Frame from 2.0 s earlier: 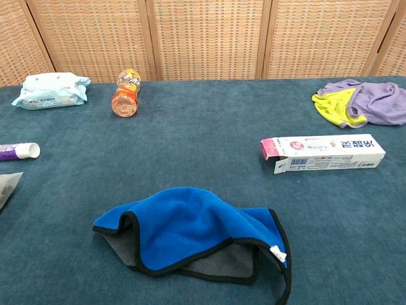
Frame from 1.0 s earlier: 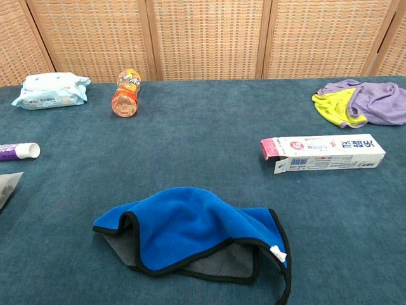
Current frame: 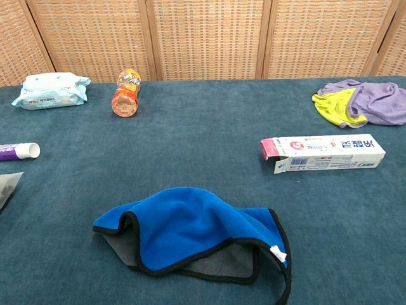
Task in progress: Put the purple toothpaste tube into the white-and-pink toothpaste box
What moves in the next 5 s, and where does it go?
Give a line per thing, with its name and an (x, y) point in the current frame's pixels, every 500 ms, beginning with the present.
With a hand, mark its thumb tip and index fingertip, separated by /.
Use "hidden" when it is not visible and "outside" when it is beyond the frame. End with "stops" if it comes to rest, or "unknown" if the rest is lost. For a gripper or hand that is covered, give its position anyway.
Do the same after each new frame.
purple toothpaste tube: (15, 151) (15, 151) (15, 151) (15, 151) (15, 151) (15, 151) (15, 151) (16, 153) (19, 136) (22, 104) (20, 80)
left robot hand: outside outside outside outside outside (0, 159)/(1, 135) (0, 160)/(3, 143) (0, 161)/(2, 145) (4, 144)/(3, 128) (6, 113)/(4, 93) (3, 89)/(0, 66)

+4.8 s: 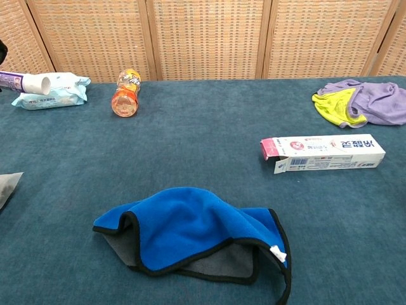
purple toothpaste tube: (20, 82) (22, 77) (24, 73) (25, 78) (26, 83) (27, 84) (36, 84) (51, 85) (70, 90) (85, 97) (76, 95)
white-and-pink toothpaste box: (325, 152) (325, 152) (325, 152) (325, 152) (325, 152) (325, 154) (309, 142) (282, 124) (261, 123) (266, 120) (269, 116)
left robot hand: (1, 91)/(0, 67) (5, 86)/(0, 65) (9, 82)/(0, 63) (10, 87)/(0, 67) (12, 91)/(1, 71) (14, 93)/(2, 73) (28, 93)/(14, 73) (49, 95)/(36, 73) (70, 100)/(58, 78) (86, 108)/(75, 85) (77, 106)/(66, 83)
right robot hand: outside outside (355, 172)/(323, 113) (350, 171)/(323, 121) (339, 171)/(321, 133) (328, 170)/(320, 141) (310, 157)/(304, 128) (284, 142)/(277, 109) (265, 141)/(259, 108) (268, 138)/(265, 105) (269, 133)/(267, 101)

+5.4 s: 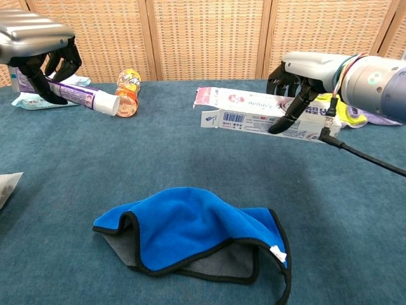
purple toothpaste tube: (64, 92) (93, 92) (112, 95) (122, 96) (134, 96) (146, 101) (157, 108) (164, 104) (176, 87) (216, 80) hidden
white-and-pink toothpaste box: (270, 114) (262, 112) (255, 113) (252, 115) (246, 118) (238, 121) (232, 124) (227, 121) (230, 110) (245, 100) (291, 93)
left robot hand: (66, 103)/(55, 81) (94, 103)/(82, 82) (112, 106)/(101, 85) (122, 107)/(111, 86) (134, 107)/(123, 86) (146, 113)/(136, 91) (153, 120)/(148, 96) (157, 116)/(156, 93) (165, 97)/(171, 75) (171, 72)/(192, 34) (142, 65)/(167, 21)
right robot hand: (270, 131)/(268, 98) (260, 128)/(260, 95) (254, 130)/(253, 96) (251, 133)/(250, 99) (244, 136)/(244, 102) (238, 139)/(237, 104) (232, 141)/(231, 107) (227, 138)/(229, 105) (226, 124)/(235, 96) (242, 112)/(254, 91) (285, 105)/(296, 84)

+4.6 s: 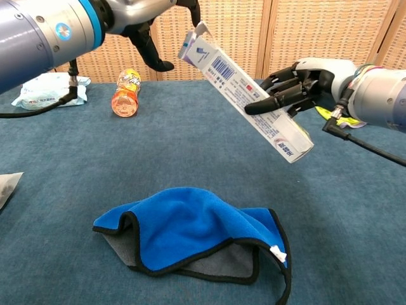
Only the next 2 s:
white-and-pink toothpaste box: (249, 98) (301, 91) (350, 102) (377, 141) (379, 170)
left robot hand: (172, 67)/(197, 25) (135, 64)/(159, 19) (86, 78)/(113, 28) (34, 124)/(70, 63) (18, 156)/(58, 89)
right robot hand: (246, 110)/(258, 91) (295, 104)/(306, 83) (325, 100)/(334, 78) outside outside

